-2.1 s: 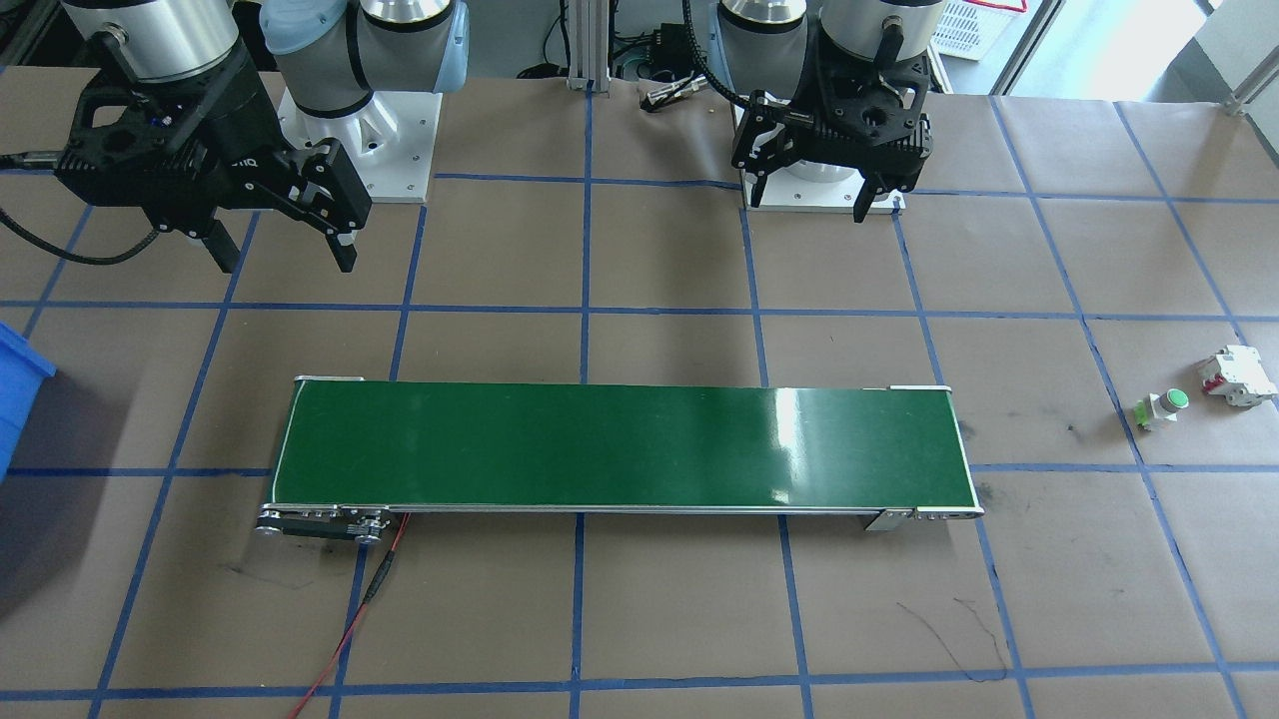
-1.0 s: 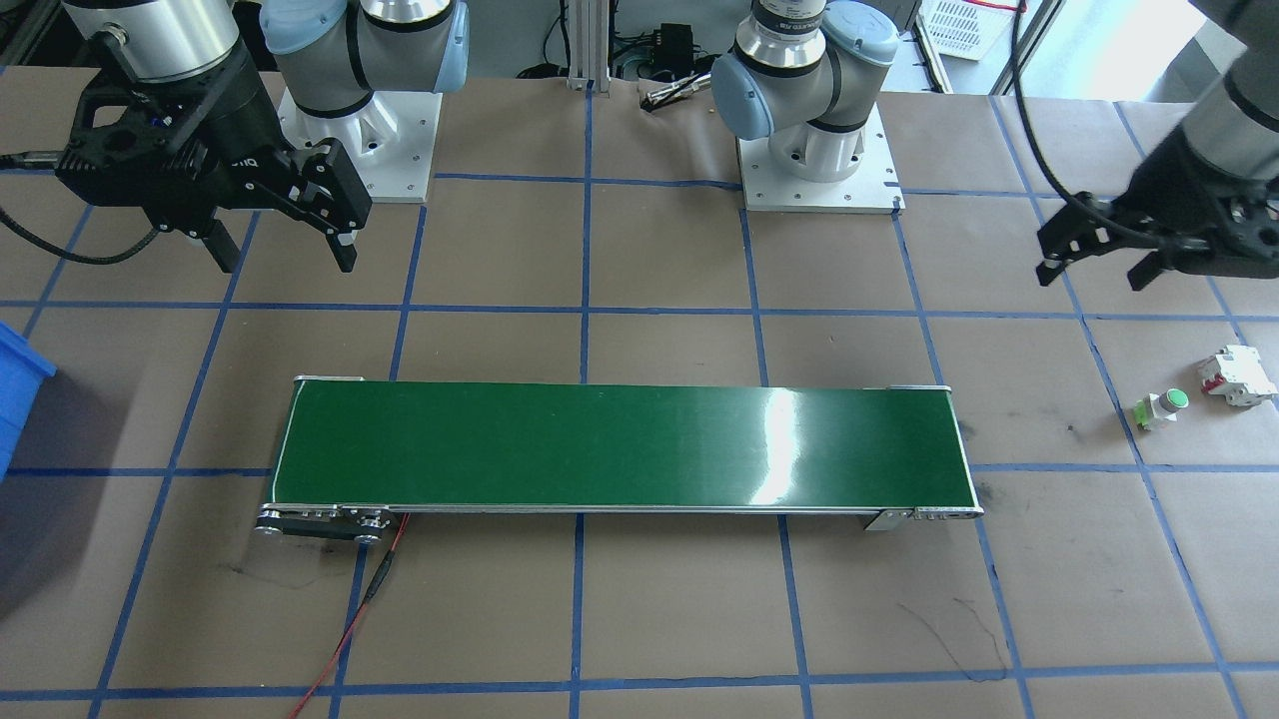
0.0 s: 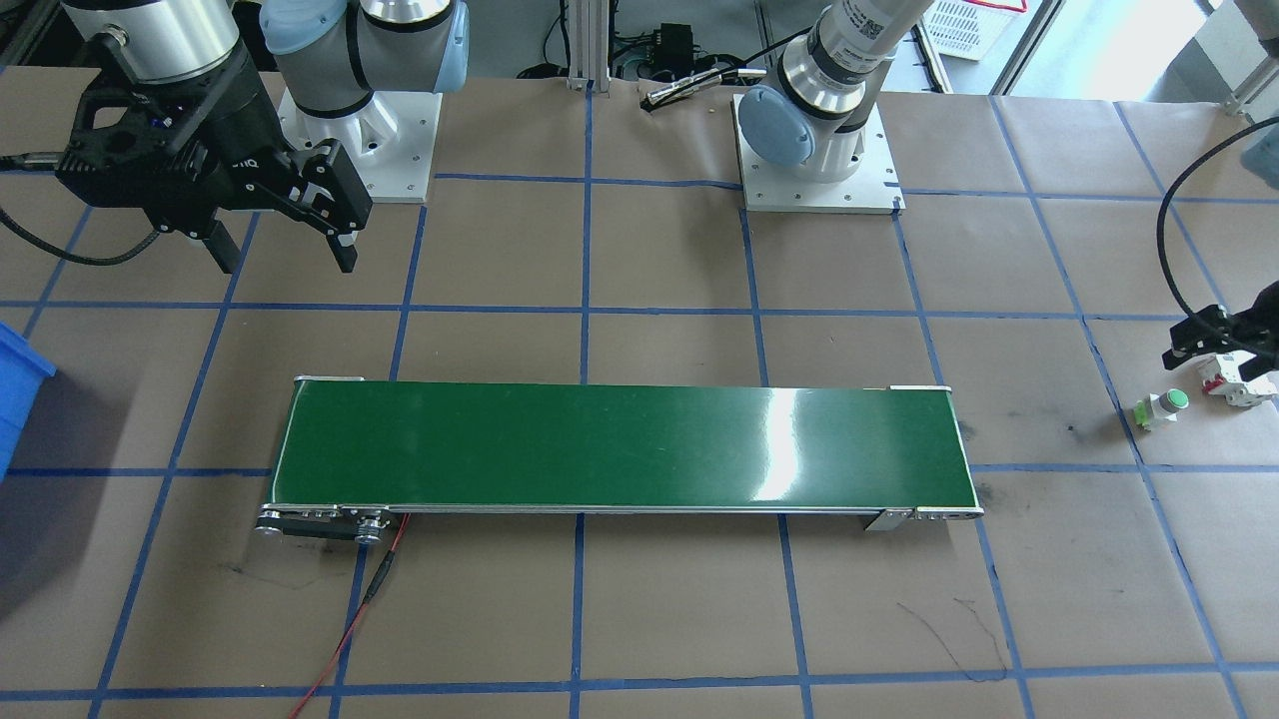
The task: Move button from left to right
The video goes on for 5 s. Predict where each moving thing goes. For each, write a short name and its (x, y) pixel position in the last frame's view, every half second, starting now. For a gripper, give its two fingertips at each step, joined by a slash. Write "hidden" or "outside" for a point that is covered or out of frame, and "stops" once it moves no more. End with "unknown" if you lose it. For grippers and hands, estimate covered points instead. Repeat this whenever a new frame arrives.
green-capped push button: (1159, 409) (1159, 409) (1159, 409) (1158, 409) (1156, 409) (1153, 409) (1123, 399) (1092, 390) (1057, 392) (1014, 415) (970, 438)
robot's left gripper: (1243, 371)/(1172, 361) (1230, 399)/(1162, 384) (1214, 409)/(1148, 393) (1190, 407)/(1129, 391) (1151, 402)/(1151, 402) (1156, 403)/(1156, 403) (1178, 371)/(1178, 371) (1146, 343)/(1146, 343) (1029, 384)/(1029, 384) (984, 419)/(984, 419) (965, 438)/(964, 438)

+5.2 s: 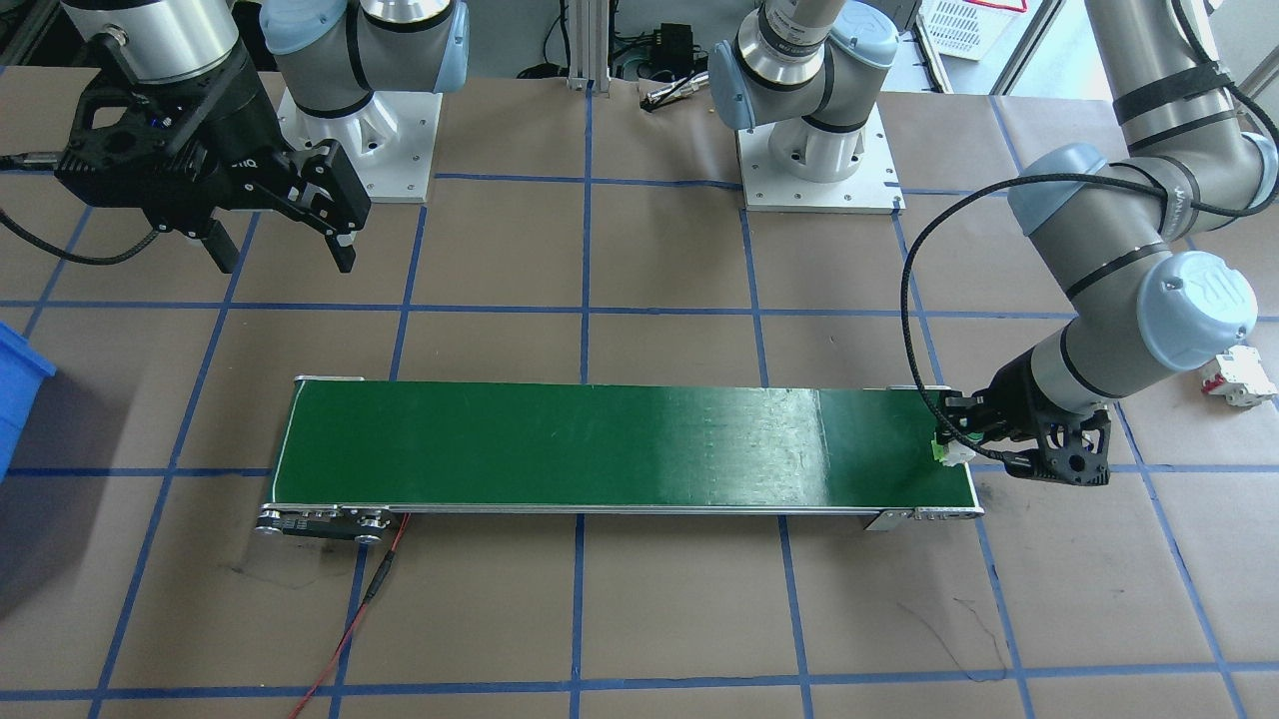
green-capped push button: (955, 445) (927, 443) (891, 441) (848, 441) (805, 441) (760, 441) (711, 441) (667, 440) (618, 439) (567, 439) hidden
robot's left gripper: (968, 439)/(947, 437) (984, 434)/(912, 425) (961, 381)/(881, 371) (960, 285)/(876, 281) (959, 213)/(870, 212) (950, 211)/(861, 209) stops
robot's right gripper: (346, 266)/(237, 267) (341, 277)/(232, 279) (339, 284)/(229, 286) (369, 366)/(268, 371) (421, 418)/(333, 429) (428, 421)/(343, 432) (433, 420)/(348, 431) (431, 425)/(347, 435) (437, 429)/(351, 438) (481, 434)/(397, 439) (543, 449)/(462, 450)

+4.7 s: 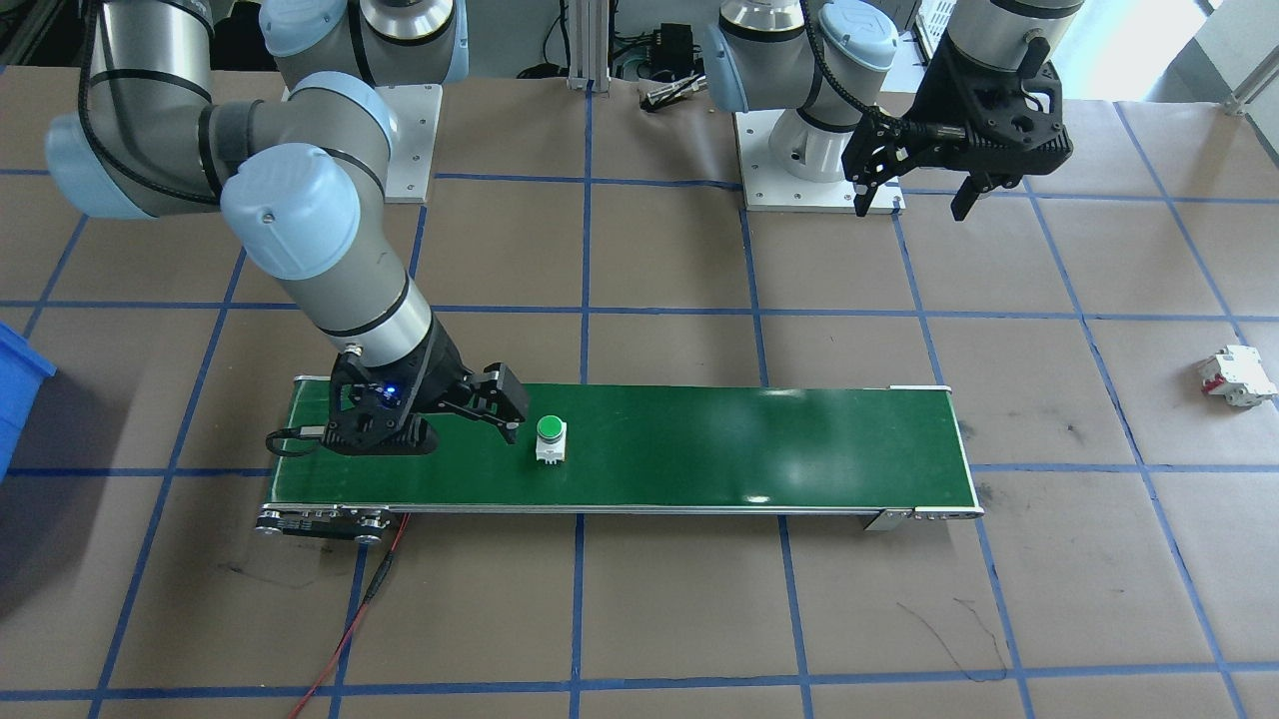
green-capped push button: (550, 439) hidden hidden hidden (154, 433) hidden hidden hidden hidden hidden hidden
robot's left gripper: (952, 213)/(863, 210) (950, 213)/(861, 210) (950, 214)/(860, 210) (955, 216)/(864, 212) (962, 213)/(871, 210) (965, 215)/(874, 213) (977, 212)/(885, 213) (988, 212)/(894, 215) (990, 210)/(895, 213) (966, 217)/(874, 216) (918, 200)/(826, 193)
robot's right gripper: (512, 437)/(429, 439) (543, 457)/(462, 457) (463, 452)/(463, 452) (361, 433)/(361, 433) (82, 417)/(82, 417) outside outside outside outside (24, 330)/outside (274, 267)/(161, 287)

